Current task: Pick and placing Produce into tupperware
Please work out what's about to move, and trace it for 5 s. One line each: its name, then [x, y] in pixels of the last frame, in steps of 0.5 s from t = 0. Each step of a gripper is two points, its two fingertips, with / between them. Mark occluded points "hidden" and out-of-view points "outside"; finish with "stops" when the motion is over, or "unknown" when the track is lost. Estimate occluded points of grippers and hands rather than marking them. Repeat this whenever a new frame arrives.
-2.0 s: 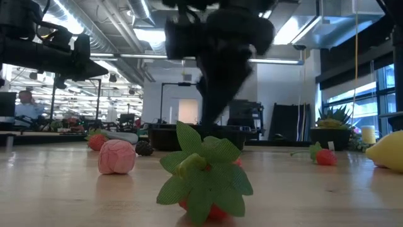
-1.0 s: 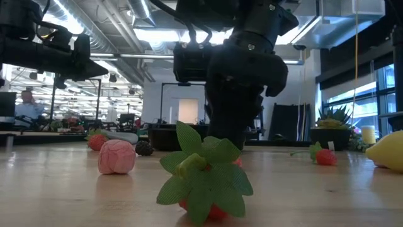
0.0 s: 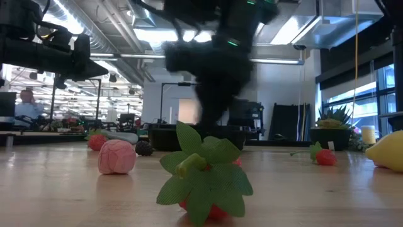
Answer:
blackberry: [144, 148] [144, 148] [144, 148] [144, 148] [144, 148] [144, 148] [144, 145] [144, 138] [165, 106] hidden hidden
robot's right gripper: [199, 145]/[200, 144] [167, 107]/[172, 108] [173, 126]/[179, 127] [161, 118]/[170, 122] [137, 97]/[147, 102] [134, 147]/[145, 144] [135, 157]/[145, 153] [139, 154]/[144, 152] [153, 100]/[158, 101] [185, 135]/[191, 135] [181, 136]/[189, 136]

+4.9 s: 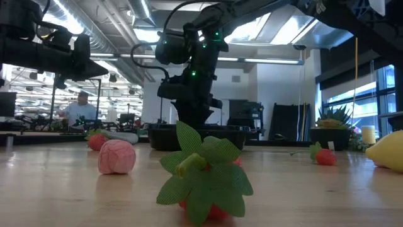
yellow lemon: [395, 152] [395, 152] [395, 152] [395, 152] [395, 152] [395, 152] [395, 152] [395, 152] [395, 152] [394, 152] [364, 133]
robot's right gripper: [183, 136]/[190, 136] [186, 113]/[197, 115] [223, 61]/[234, 72] [313, 48]/[319, 59] outside outside outside outside outside outside outside

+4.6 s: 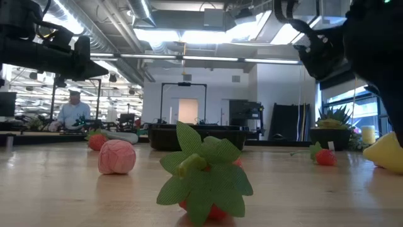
yellow lemon: [394, 152] [357, 129] [320, 106] [283, 83] [226, 92] [179, 99] hidden hidden hidden hidden hidden
robot's right gripper: outside outside outside [274, 95]/[285, 104] [172, 71]/[184, 79] [166, 104]/[178, 109] [166, 126]/[180, 130] [159, 121]/[181, 131] [183, 51]/[196, 78] [269, 73]/[295, 91] [312, 149]/[334, 149]

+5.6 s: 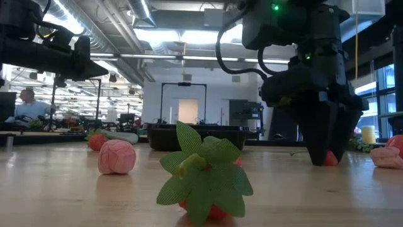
small long-stemmed strawberry: [323, 156] [294, 140] [215, 100] hidden hidden hidden hidden hidden hidden hidden hidden
robot's right gripper: [321, 166]/[337, 165] [326, 165]/[334, 164] [219, 101]/[225, 103] [228, 120]/[228, 120] [225, 120]/[229, 120] [224, 120]/[234, 123] [227, 114]/[242, 119] [258, 89]/[271, 93] [186, 42]/[200, 56] [241, 25]/[248, 46] [339, 57]/[334, 65]

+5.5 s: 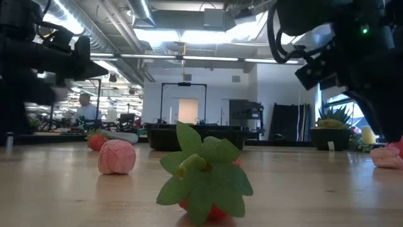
pink flower bud: [386, 158] [386, 158] [386, 158] [386, 158] [386, 158] [386, 158] [363, 151] [264, 124] [238, 121] hidden hidden
robot's right gripper: [400, 141]/[385, 134] [388, 154]/[376, 148] [384, 155]/[372, 150] [389, 155]/[375, 148] [395, 161]/[378, 153] outside/[394, 168] outside/[397, 171] [243, 123]/[246, 124] [219, 118]/[223, 119] [215, 117]/[225, 120] [175, 69]/[179, 88]

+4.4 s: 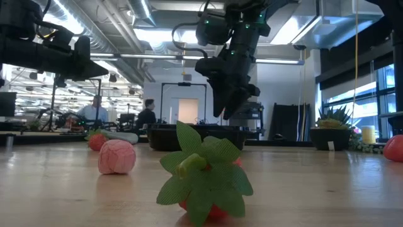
round pink flower bud: [117, 157] [117, 157] [117, 157] [117, 157] [117, 157] [118, 156] [157, 106] [212, 103] [225, 122] hidden hidden
black plastic container: [197, 137] [197, 137] [197, 137] [197, 137] [197, 137] [197, 137] [197, 137] [197, 137] [197, 137] [212, 139] [229, 139]
robot's right gripper: [216, 117]/[224, 120] [181, 80]/[187, 98] [155, 63]/[157, 80] [120, 105]/[123, 115] [111, 155]/[111, 156] [113, 172]/[113, 170] [142, 92]/[143, 96] [208, 110]/[211, 112] [220, 128]/[223, 129] [233, 131]/[238, 132] [286, 94]/[290, 95]

